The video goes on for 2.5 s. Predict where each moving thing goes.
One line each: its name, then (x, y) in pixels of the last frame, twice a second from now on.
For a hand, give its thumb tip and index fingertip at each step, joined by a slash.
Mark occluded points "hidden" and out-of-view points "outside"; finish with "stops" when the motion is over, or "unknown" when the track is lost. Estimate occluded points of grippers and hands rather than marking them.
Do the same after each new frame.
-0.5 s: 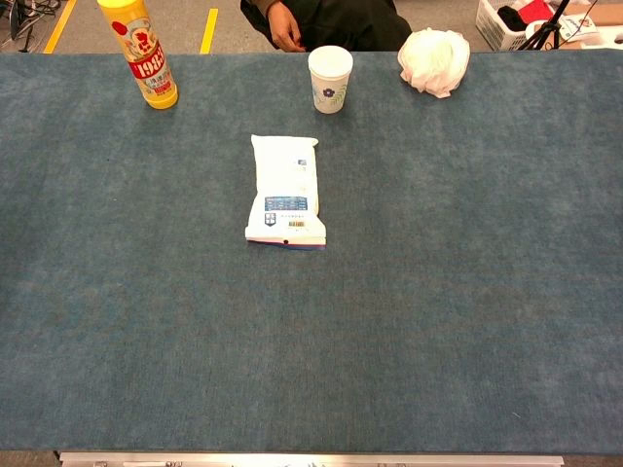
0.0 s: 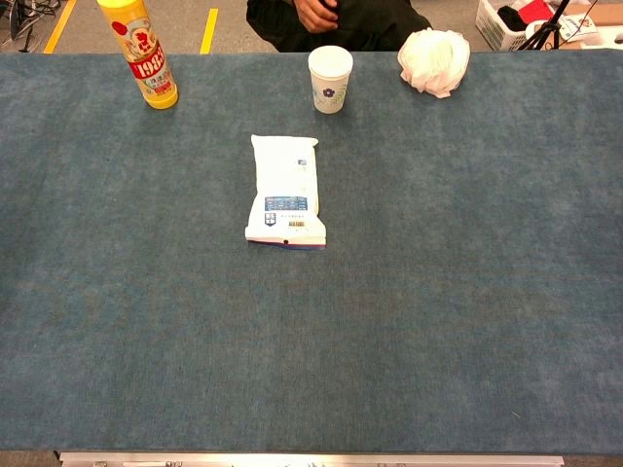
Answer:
right robot hand: outside (552, 192)/(543, 61) (427, 204)/(352, 155) (419, 207)/(338, 157) (410, 210)/(324, 159) (405, 211)/(315, 161)

